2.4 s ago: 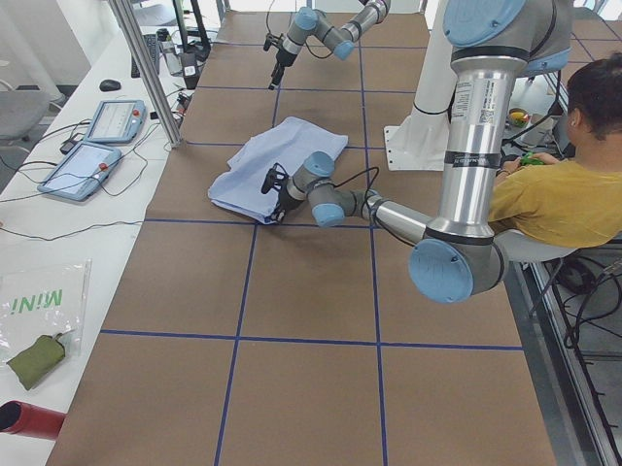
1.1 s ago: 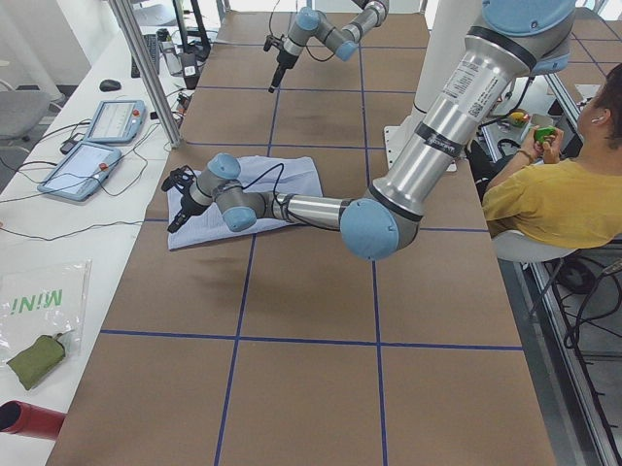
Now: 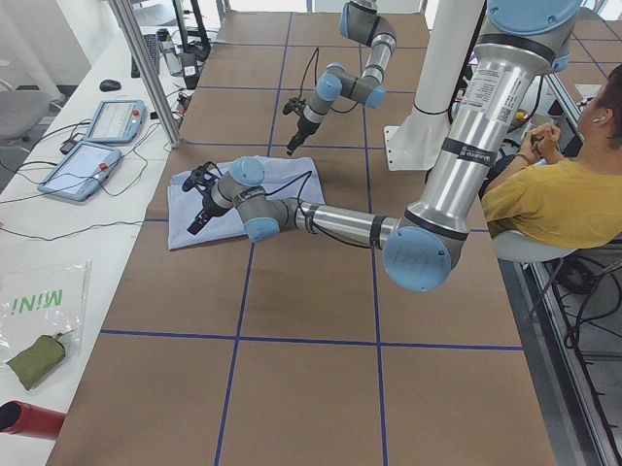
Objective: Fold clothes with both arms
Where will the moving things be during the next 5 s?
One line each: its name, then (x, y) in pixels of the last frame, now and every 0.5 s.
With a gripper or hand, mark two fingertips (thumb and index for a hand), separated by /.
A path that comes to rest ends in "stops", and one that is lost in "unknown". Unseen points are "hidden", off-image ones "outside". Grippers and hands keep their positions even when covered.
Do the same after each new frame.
light blue shirt: (244, 199) (244, 199) (244, 199) (244, 199) (244, 199) (244, 199) (246, 195) (256, 181) (263, 176) (269, 172) (273, 169)
human hand on the left: (535, 142)/(533, 133) (528, 147)/(526, 138) (525, 149)/(525, 140) (527, 149)/(527, 139) (530, 149)/(530, 139) stops
human hand on the right: (538, 139)/(536, 130) (532, 140)/(527, 135) (531, 141)/(525, 136) (532, 141)/(526, 136) (534, 141)/(528, 136) (536, 141)/(530, 135) (536, 140)/(529, 134) (536, 139)/(528, 132) (536, 139)/(529, 134) stops
robot's left gripper: (191, 230)/(207, 211) (195, 230)/(209, 209) (197, 230)/(211, 209) (198, 231)/(211, 210) (198, 231)/(212, 210) (198, 230)/(212, 210) (201, 224)/(215, 203) (208, 214)/(221, 192) (250, 195)/(258, 171) (301, 180)/(300, 155) (333, 176)/(324, 158)
robot's right gripper: (289, 155)/(300, 144) (296, 161)/(305, 151) (298, 165)/(306, 156) (301, 167)/(308, 159) (303, 167)/(308, 161) (305, 165)/(305, 164) (297, 156)/(297, 155) (298, 136)/(299, 135) (311, 118)/(311, 118) (318, 119)/(318, 119) (318, 119)/(318, 119)

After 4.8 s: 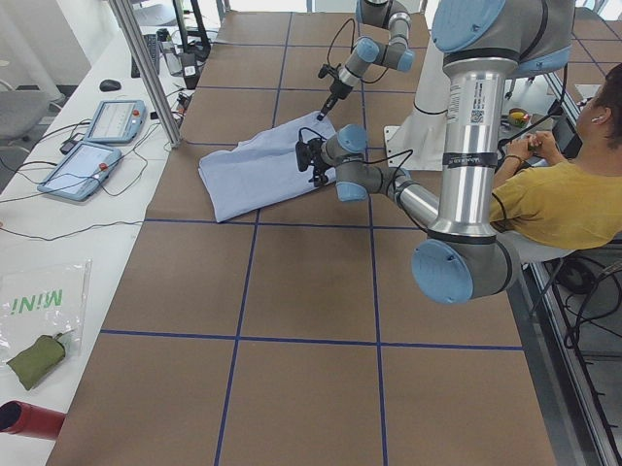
light blue shirt: (273, 169) (273, 169) (274, 169) (274, 169) (274, 169) (279, 164) (287, 161) (297, 159) (307, 156) (298, 159) (289, 162)
robot's left gripper: (326, 180)/(319, 159) (346, 167)/(338, 154) (352, 171)/(343, 159) (354, 173)/(346, 162) (351, 169)/(350, 167) (353, 148)/(352, 147) (358, 120)/(358, 120) (360, 116)/(360, 116) (339, 116)/(339, 116) (301, 134)/(301, 134) (270, 159)/(270, 159)
robot's right gripper: (318, 120)/(318, 119) (318, 119)/(318, 119) (318, 119)/(318, 119) (318, 119)/(318, 119) (318, 120)/(318, 119) (321, 116)/(321, 116) (350, 103)/(350, 103) (360, 98)/(360, 98) (328, 93)/(329, 93) (294, 103)/(295, 103) (263, 129)/(263, 129)

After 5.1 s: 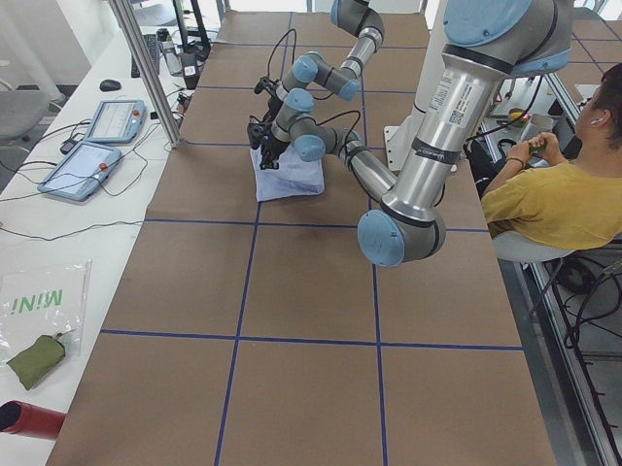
human hand on the right: (539, 145)/(532, 140) (539, 145)/(532, 140) (540, 145)/(532, 139) (541, 147)/(533, 136) (542, 148)/(534, 133) (545, 150)/(539, 134) (547, 150)/(544, 135) outside outside outside (542, 151)/(546, 141)
robot's left gripper: (264, 167)/(264, 166) (250, 181)/(250, 181) (249, 182)/(249, 182) (247, 185)/(247, 175) (242, 185)/(248, 165) (244, 197)/(254, 177) (242, 223)/(261, 204) (240, 259)/(263, 240) (263, 325)/(280, 296) (280, 357)/(292, 322) (294, 360)/(304, 324)
robot's right gripper: (260, 131)/(260, 131) (256, 134)/(256, 133) (255, 137)/(255, 136) (249, 144)/(252, 138) (245, 139)/(251, 127) (257, 102)/(261, 89) (275, 46)/(272, 34) (300, 5)/outside (327, 2)/outside stops

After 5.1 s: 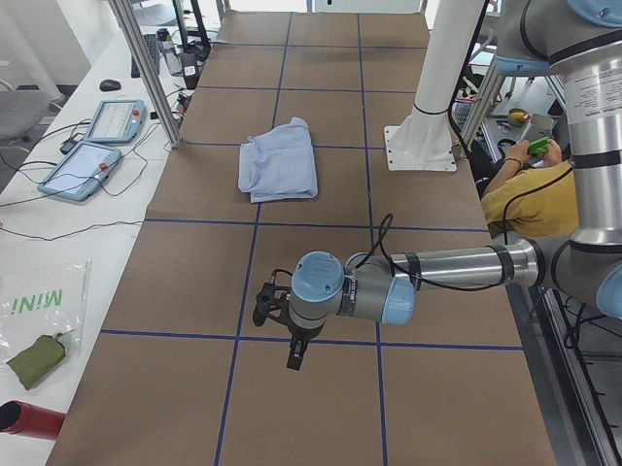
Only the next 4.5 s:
robot's left gripper: (295, 358)/(304, 323) (302, 355)/(309, 319) (297, 355)/(305, 319) (291, 343)/(300, 308) (289, 344)/(299, 310) (289, 344)/(299, 310) (289, 344)/(299, 309) (289, 344)/(299, 309) (290, 345)/(299, 310) (293, 348)/(302, 313)

